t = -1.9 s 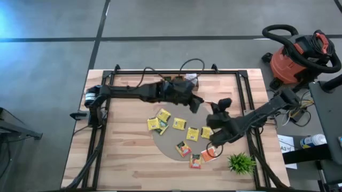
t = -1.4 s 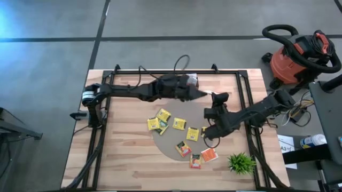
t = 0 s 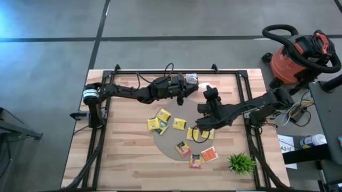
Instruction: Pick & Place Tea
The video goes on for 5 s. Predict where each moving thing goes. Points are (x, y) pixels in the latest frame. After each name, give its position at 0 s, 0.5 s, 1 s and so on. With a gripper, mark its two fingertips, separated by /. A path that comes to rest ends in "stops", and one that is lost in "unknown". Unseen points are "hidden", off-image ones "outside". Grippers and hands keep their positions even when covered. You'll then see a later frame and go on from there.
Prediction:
orange and white tea bag: (207, 87) (205, 87) (204, 86) (204, 86) (205, 86) (204, 84) (201, 80) (190, 93) (179, 108) (180, 109) (181, 110)
robot's left gripper: (197, 87)/(197, 85) (198, 84)/(198, 82) (200, 82)/(200, 80) (201, 84)/(201, 83) (201, 84)/(201, 84) (200, 82)/(200, 82) (199, 78)/(199, 78) (191, 97)/(191, 97) (179, 108)/(179, 108) (179, 109)/(179, 109) (185, 110)/(185, 110)
robot's right gripper: (208, 86)/(208, 86) (205, 87)/(205, 87) (205, 88)/(205, 88) (205, 88)/(205, 88) (205, 87)/(205, 87) (205, 88)/(205, 88) (203, 94)/(203, 92) (215, 100)/(217, 96) (202, 112)/(203, 109) (193, 111)/(193, 108) (190, 114)/(190, 110)

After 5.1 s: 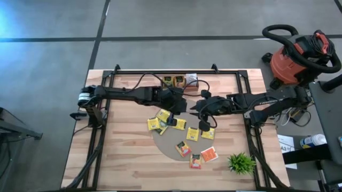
orange and white tea bag: (182, 110) (184, 111) (185, 111) (186, 109) (186, 103) (185, 97) (185, 97) (184, 99) (186, 102) (186, 97) (186, 95)
robot's left gripper: (185, 111)/(185, 111) (187, 112)/(187, 112) (188, 112)/(188, 112) (182, 103)/(182, 108) (177, 97)/(179, 101) (180, 100)/(182, 103) (184, 102)/(185, 104) (183, 103)/(183, 103) (186, 103)/(186, 103) (188, 98)/(188, 98) (187, 98)/(187, 98)
robot's right gripper: (190, 114)/(190, 110) (191, 114)/(191, 111) (191, 113)/(191, 113) (193, 111)/(193, 111) (192, 102)/(192, 102) (189, 100)/(189, 100) (189, 100)/(189, 100) (190, 108)/(191, 105) (194, 100)/(195, 96) (190, 99)/(190, 96) (191, 96)/(191, 95)

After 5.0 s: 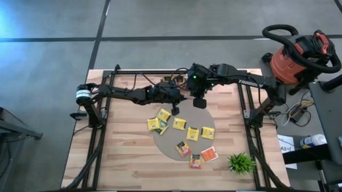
orange and white tea bag: (186, 95) (188, 91) (189, 84) (190, 79) stops
robot's left gripper: (187, 98)/(187, 98) (186, 96)/(186, 98) (176, 90)/(178, 93) (173, 90)/(174, 93) (170, 89)/(172, 92) (170, 89)/(172, 92) (170, 89)/(172, 92) (171, 92)/(173, 95) (169, 103)/(170, 106) (161, 121)/(162, 125) (172, 129)/(172, 132)
robot's right gripper: (191, 96)/(191, 95) (192, 93)/(192, 93) (192, 82)/(192, 82) (191, 79)/(191, 79) (190, 82)/(190, 82) (191, 82)/(191, 82) (193, 74)/(194, 71) (198, 77)/(198, 76) (200, 109)/(200, 108) (191, 121)/(191, 119) (204, 138)/(205, 137)

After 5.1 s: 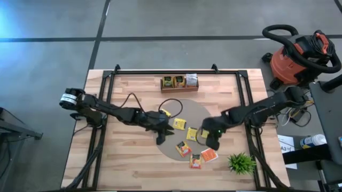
robot's left gripper: (173, 130)/(174, 133) (176, 135)/(177, 139) (163, 126)/(165, 129) (153, 119)/(155, 122) (157, 110)/(158, 114) (166, 117)/(166, 120) (170, 112)/(172, 113) (183, 132)/(185, 134) (201, 153)/(202, 156) stops
robot's right gripper: (206, 142)/(207, 141) (216, 153)/(216, 151) (212, 151)/(213, 149) (203, 139)/(204, 138) (206, 146)/(207, 145) (211, 154)/(212, 153) (214, 155)/(215, 153) (218, 158)/(218, 157) (216, 157)/(216, 156) (213, 154)/(213, 153) (205, 146)/(205, 144)

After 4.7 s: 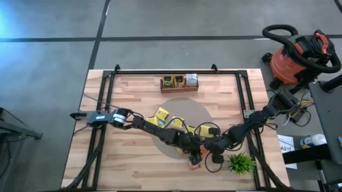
orange and white tea bag: (205, 151) (203, 150) (203, 150) (203, 150) (202, 149) (202, 149) (204, 127) (204, 101) (199, 93) (193, 87) (191, 87)
robot's left gripper: (200, 151)/(202, 154) (200, 151)/(201, 155) (199, 153)/(201, 156) (198, 151)/(200, 154) (197, 151)/(199, 154) (198, 150)/(200, 154) (199, 140)/(202, 143) (188, 107)/(190, 106) (185, 94)/(186, 93) (184, 91)/(185, 90) (183, 87)/(184, 85)
robot's right gripper: (207, 149)/(207, 148) (206, 147)/(206, 145) (213, 147)/(213, 146) (207, 150)/(208, 149) (201, 148)/(202, 147) (201, 147)/(201, 147) (203, 134)/(203, 134) (207, 101)/(207, 101) (203, 92)/(203, 92) (195, 90)/(195, 90) (193, 89)/(193, 89)

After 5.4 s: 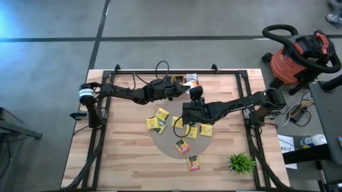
orange and white tea bag: (191, 87) (190, 86) (184, 88) (177, 89) (172, 90) (170, 92) (172, 92) (173, 93) (173, 93) (171, 89) (170, 85)
robot's left gripper: (188, 88)/(190, 86) (190, 88)/(191, 87) (190, 87)/(190, 87) (185, 81)/(185, 81) (167, 96)/(167, 96) (169, 94)/(169, 94) (169, 94)/(169, 94) (171, 93)/(171, 93) (171, 92)/(171, 92) (167, 88)/(168, 91) (160, 85)/(162, 87)
robot's right gripper: (192, 89)/(192, 89) (192, 89)/(192, 89) (192, 89)/(192, 89) (192, 89)/(192, 89) (182, 103)/(182, 103) (176, 96)/(176, 94) (172, 95)/(172, 90) (172, 95)/(172, 92) (173, 92)/(173, 92) (174, 90)/(174, 90) (172, 80)/(172, 80)

